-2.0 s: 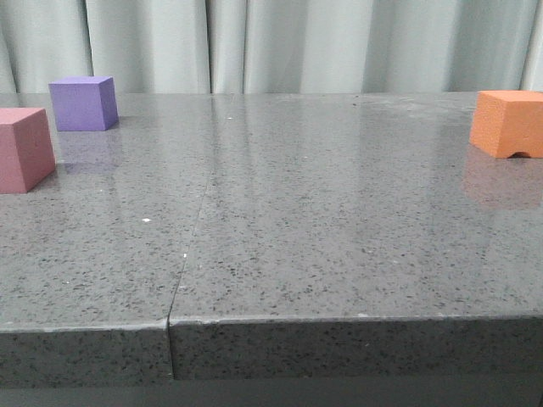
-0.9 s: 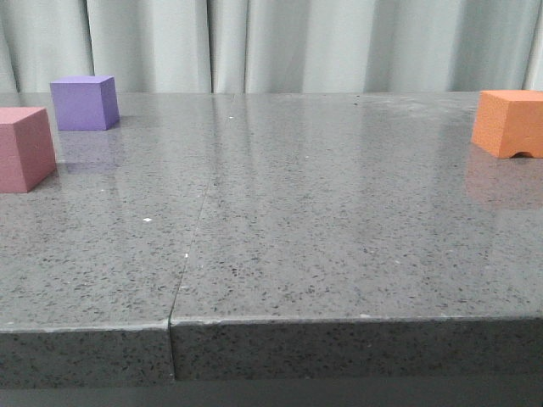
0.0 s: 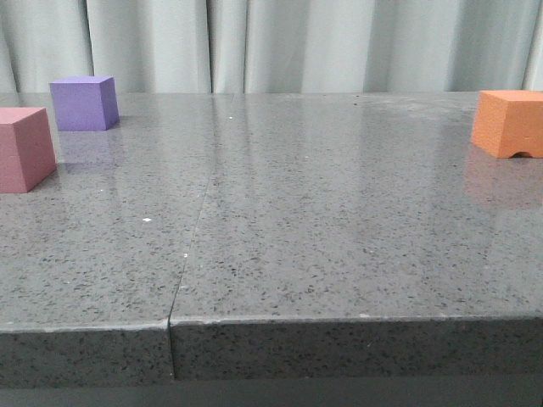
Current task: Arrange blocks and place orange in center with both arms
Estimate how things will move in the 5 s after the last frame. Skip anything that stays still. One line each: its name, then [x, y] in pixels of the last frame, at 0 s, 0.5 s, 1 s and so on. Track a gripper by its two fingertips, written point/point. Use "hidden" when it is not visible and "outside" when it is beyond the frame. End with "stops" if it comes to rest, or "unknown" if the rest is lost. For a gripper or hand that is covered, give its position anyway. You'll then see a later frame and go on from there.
orange block: [514, 124] [514, 124] [513, 122] [510, 118] [507, 114] [462, 82] [317, 86] [288, 106] [277, 117] stops
right gripper: outside outside outside outside outside [428, 79]/[494, 68] [284, 80]/[350, 77] [255, 99]/[319, 105] [243, 97]/[314, 114] [238, 75]/[314, 100] outside

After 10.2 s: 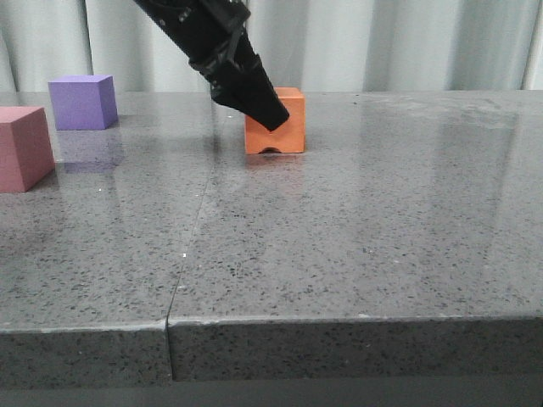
orange block: [275, 120] [272, 104] [269, 88] [245, 62] [128, 31] [65, 36] [60, 73] [58, 103] [51, 115] [48, 120] [48, 120]
left gripper: [279, 125]/[273, 112] [279, 106]/[270, 94] [279, 88]/[266, 77] [260, 60]/[239, 50] [152, 29]/[106, 17] [94, 34]/[32, 20] [89, 70]/[25, 59] [87, 99]/[23, 90] [86, 107]/[18, 99] [91, 107]/[18, 101] outside

